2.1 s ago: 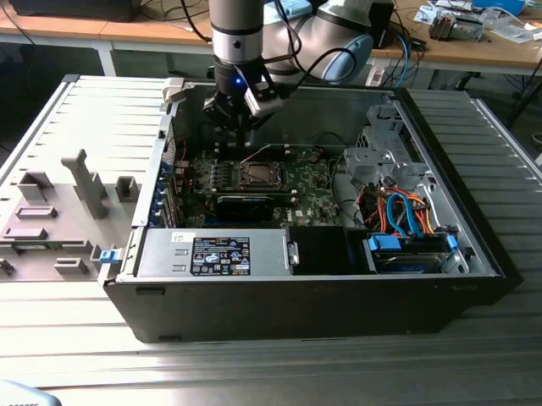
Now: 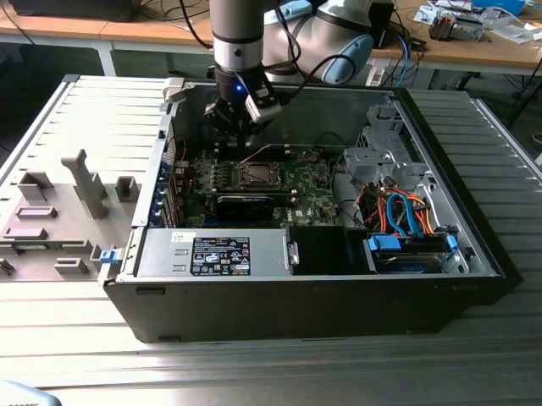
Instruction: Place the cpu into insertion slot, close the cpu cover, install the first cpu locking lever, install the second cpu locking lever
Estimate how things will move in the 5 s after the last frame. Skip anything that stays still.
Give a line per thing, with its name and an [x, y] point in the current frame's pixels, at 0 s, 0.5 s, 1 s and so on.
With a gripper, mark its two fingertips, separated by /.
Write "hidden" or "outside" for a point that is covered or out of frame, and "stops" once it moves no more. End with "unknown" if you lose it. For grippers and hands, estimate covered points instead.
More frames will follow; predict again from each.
gripper: [243, 151]/[243, 151] [244, 151]/[244, 152] [248, 153]/[247, 153] [250, 154]/[250, 154] [254, 155]/[253, 155] [259, 157]/[259, 157] [263, 159]/[263, 159] [266, 160]/[266, 160] stops

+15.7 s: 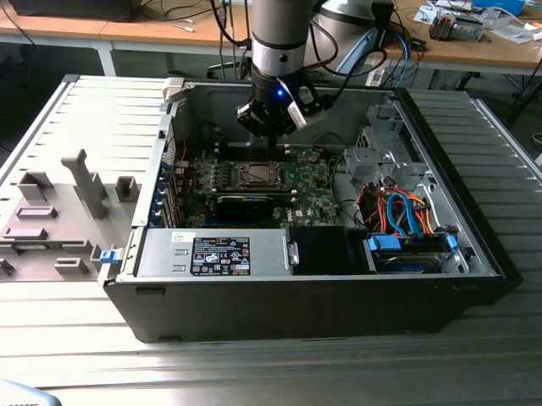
gripper: [272, 148]/[272, 148] [272, 142]/[271, 142] [272, 143]/[272, 143] [272, 146]/[272, 146] [273, 152]/[272, 152] [273, 160]/[273, 160] [274, 162]/[273, 162] [274, 164]/[273, 164] [272, 167]/[272, 167] [268, 170]/[268, 170] [266, 172]/[266, 172]

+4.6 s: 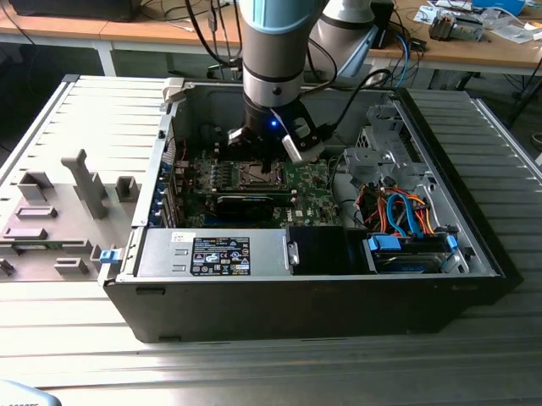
gripper: [267, 170]/[267, 170] [265, 173]/[265, 173] [264, 175]/[264, 175] [262, 176]/[262, 176] [257, 178]/[257, 178] [252, 181]/[252, 181] [248, 182]/[248, 182] [244, 182]/[244, 182] [240, 183]/[239, 183] [235, 183]/[235, 183] [231, 183]/[230, 183]

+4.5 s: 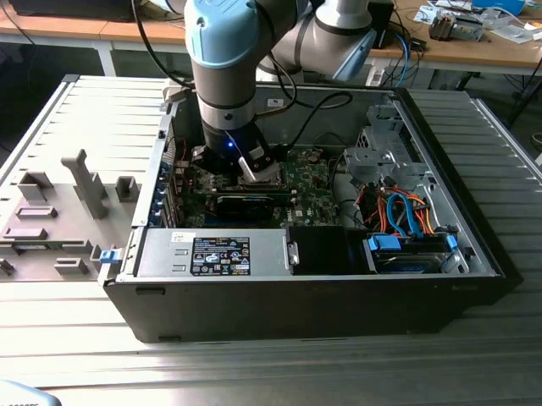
gripper: [235, 183]/[235, 183] [231, 183]/[230, 183] [230, 183]/[230, 183] [230, 178]/[230, 178] [233, 176]/[232, 176] [236, 171]/[235, 171] [243, 169]/[243, 169] [247, 165]/[246, 165] [249, 160]/[248, 160] [255, 163]/[255, 163] [254, 172]/[254, 172]

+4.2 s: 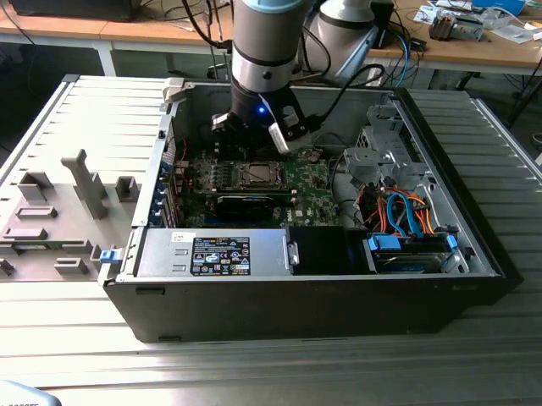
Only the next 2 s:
gripper: [253, 160]/[253, 160] [255, 167]/[255, 167] [253, 174]/[252, 174] [245, 179]/[245, 179] [241, 183]/[240, 183]

